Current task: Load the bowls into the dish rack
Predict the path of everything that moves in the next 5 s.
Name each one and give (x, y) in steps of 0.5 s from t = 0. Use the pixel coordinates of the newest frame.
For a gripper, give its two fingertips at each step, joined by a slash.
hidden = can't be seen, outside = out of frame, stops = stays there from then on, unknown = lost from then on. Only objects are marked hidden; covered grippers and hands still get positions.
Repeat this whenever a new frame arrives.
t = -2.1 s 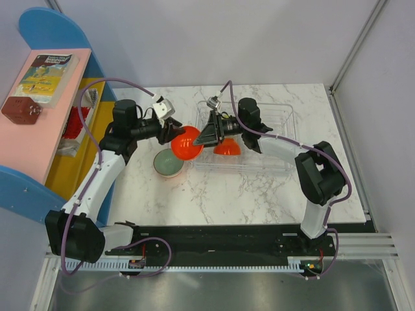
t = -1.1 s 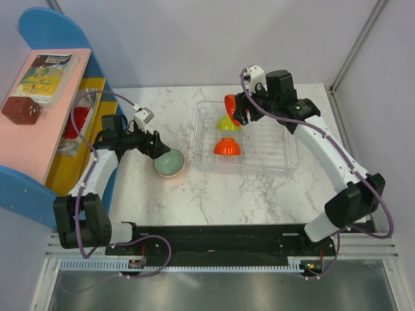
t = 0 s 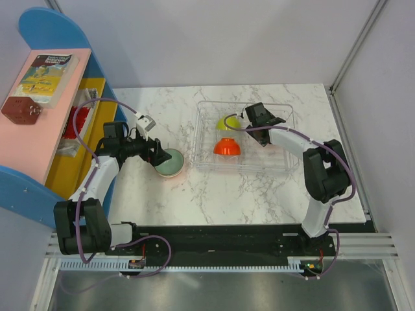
robot's left gripper: (159, 145)/(171, 155) (159, 145)/(171, 156) (159, 145)/(171, 156) (159, 145)/(171, 156) (158, 146)/(170, 156) (158, 152)/(166, 156) (156, 153)/(163, 157) (159, 155)/(159, 155) (160, 152)/(160, 152) (160, 152)/(160, 152) (162, 149)/(162, 149)
robot's right gripper: (269, 138)/(280, 126) (273, 136)/(282, 124) (270, 136)/(281, 121) (264, 138)/(276, 121) (258, 131)/(273, 116) (259, 138)/(275, 123) (259, 147)/(275, 132) (263, 152)/(279, 138) (266, 152)/(281, 139) (265, 141)/(280, 127) (251, 129)/(267, 116)

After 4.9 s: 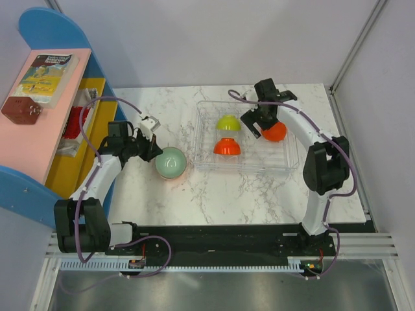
pale green bowl: (171, 163) (179, 155) (194, 150) (200, 148) (203, 150) (204, 150) (204, 151) (204, 151) (206, 154) (206, 151) (208, 148)
robot's left gripper: (162, 151)/(162, 151) (167, 136)/(167, 136) (189, 133)/(189, 133) (199, 132)/(199, 132) (202, 134)/(202, 134) (203, 134)/(203, 134) (203, 134)/(203, 134) (203, 134)/(203, 135) (203, 132)/(204, 137) (203, 135)/(203, 135) (200, 136)/(201, 139)
robot's right gripper: (257, 136)/(273, 123) (227, 130)/(237, 121) (217, 138)/(221, 135) (213, 142)/(216, 141) (212, 147)/(213, 146) (209, 151)/(210, 150) (209, 151)/(210, 151) (209, 151)/(210, 151) (209, 152)/(211, 151) (208, 151)/(212, 150) (210, 146)/(216, 145)

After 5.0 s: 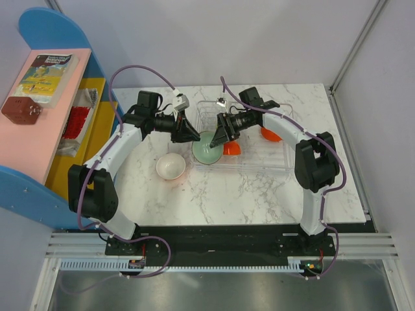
robot's left gripper: (200, 136)/(201, 139) (199, 136)/(202, 146) (196, 134)/(199, 146) (191, 130)/(198, 142) (199, 138)/(201, 141) (200, 139)/(200, 139) (202, 140)/(202, 140) (202, 142)/(202, 142) (199, 138)/(199, 138) (200, 134)/(200, 134) (200, 132)/(200, 132)
robot's right gripper: (210, 146)/(216, 145) (211, 145)/(217, 144) (210, 145)/(216, 144) (211, 144)/(216, 143) (211, 144)/(217, 142) (210, 147)/(216, 144) (209, 146)/(215, 144) (209, 144)/(214, 144) (214, 135)/(219, 138) stops

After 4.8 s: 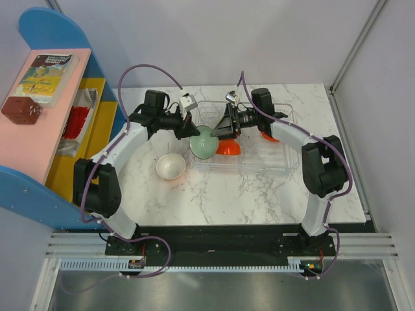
pale green bowl: (204, 142) (203, 141) (202, 142) (202, 145) (202, 147) (208, 143) (226, 133) (255, 133) (276, 145) (280, 149) (278, 148)
robot's left gripper: (200, 133)/(200, 133) (200, 132)/(200, 132) (199, 131)/(199, 131) (200, 135)/(200, 135) (200, 134)/(203, 142) (176, 118)/(183, 129) (153, 127)/(163, 136) (147, 142)/(160, 150) (146, 147)/(159, 156) stops
robot's right gripper: (211, 135)/(214, 139) (210, 135)/(213, 139) (209, 134)/(212, 138) (209, 139)/(213, 142) (207, 143)/(212, 144) (210, 140)/(217, 140) (227, 125)/(238, 121) (253, 131)/(269, 123) (267, 150)/(283, 141) (271, 149)/(287, 139) (269, 150)/(283, 139)

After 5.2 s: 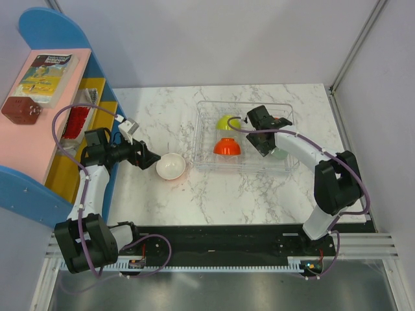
orange bowl with white inside: (171, 166) (171, 166) (171, 166) (171, 166) (171, 166) (171, 166) (171, 166) (169, 169) (185, 157) (202, 157) (214, 161)
robot's left gripper: (147, 147)/(160, 156) (147, 147)/(160, 156) (147, 147)/(160, 156) (146, 146)/(159, 156) (146, 148)/(159, 157) (147, 155)/(160, 161) (153, 159)/(166, 166) (162, 164)/(162, 164) (175, 142)/(175, 142) (202, 143)/(202, 143) (214, 145)/(214, 145)
robot's right gripper: (269, 151)/(283, 139) (268, 152)/(281, 139) (268, 152)/(281, 139) (263, 160)/(277, 146) (258, 158)/(273, 143) (253, 136)/(272, 122) (251, 144)/(268, 130) (248, 149)/(264, 134) (231, 159)/(242, 148) (228, 151)/(229, 146) (227, 152)/(227, 150)

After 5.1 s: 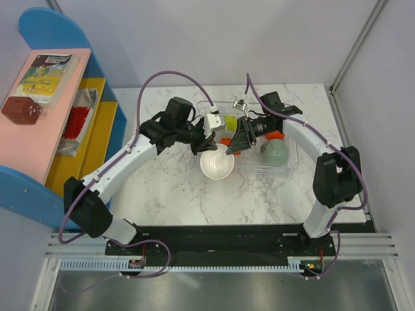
orange bowl with white inside: (217, 161) (218, 159) (218, 157) (218, 158) (218, 159) (226, 151) (244, 135) (260, 130) (262, 129) hidden hidden
robot's left gripper: (217, 147)/(217, 147) (217, 145)/(217, 145) (217, 143)/(217, 143) (217, 141)/(219, 144) (210, 129)/(217, 149) (167, 127)/(179, 143) (157, 145)/(169, 157) stops
robot's right gripper: (227, 152)/(227, 150) (227, 157)/(227, 156) (227, 157)/(226, 157) (227, 157)/(226, 157) (226, 158)/(227, 158) (231, 153)/(236, 149) (246, 138)/(257, 131) (257, 130)/(270, 122) (254, 131)/(265, 119) (253, 137)/(262, 125) (253, 138)/(261, 125)

